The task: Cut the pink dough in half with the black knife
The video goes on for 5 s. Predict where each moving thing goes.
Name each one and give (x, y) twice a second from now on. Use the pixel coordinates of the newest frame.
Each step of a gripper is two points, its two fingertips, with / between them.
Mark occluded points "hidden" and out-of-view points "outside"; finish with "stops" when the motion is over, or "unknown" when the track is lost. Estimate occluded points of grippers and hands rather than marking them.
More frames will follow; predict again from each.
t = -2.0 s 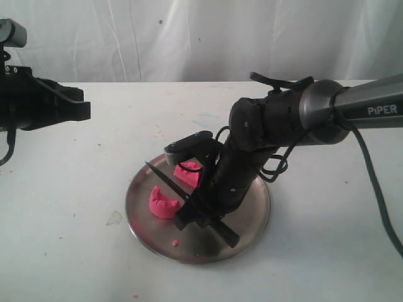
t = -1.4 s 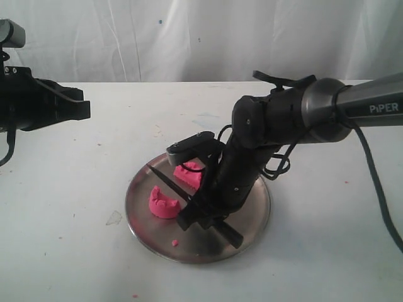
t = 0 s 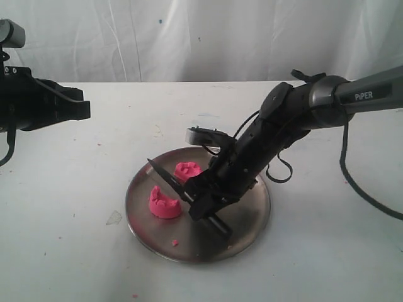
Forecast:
black knife: (190, 198) (196, 208) (192, 207) (200, 201) stops
robot's right gripper: (190, 218)/(196, 217) (199, 226)/(206, 225) (195, 219)/(211, 216) (206, 163)/(217, 159) (234, 160)/(234, 160) (265, 149)/(265, 148) (324, 91)/(324, 91) (385, 149)/(385, 149) (396, 213)/(397, 213) outside (400, 236)/(400, 236)

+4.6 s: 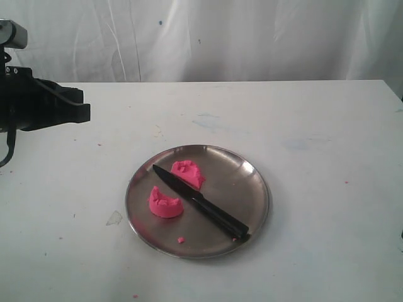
robot's left gripper: (79, 97)/(82, 97) (79, 97)/(82, 97) (79, 97)/(82, 97) (61, 65)/(63, 65) (4, 63)/(7, 64) outside outside outside outside outside outside
robot's right gripper: outside (400, 236)/(400, 236) (400, 236)/(400, 236) stops

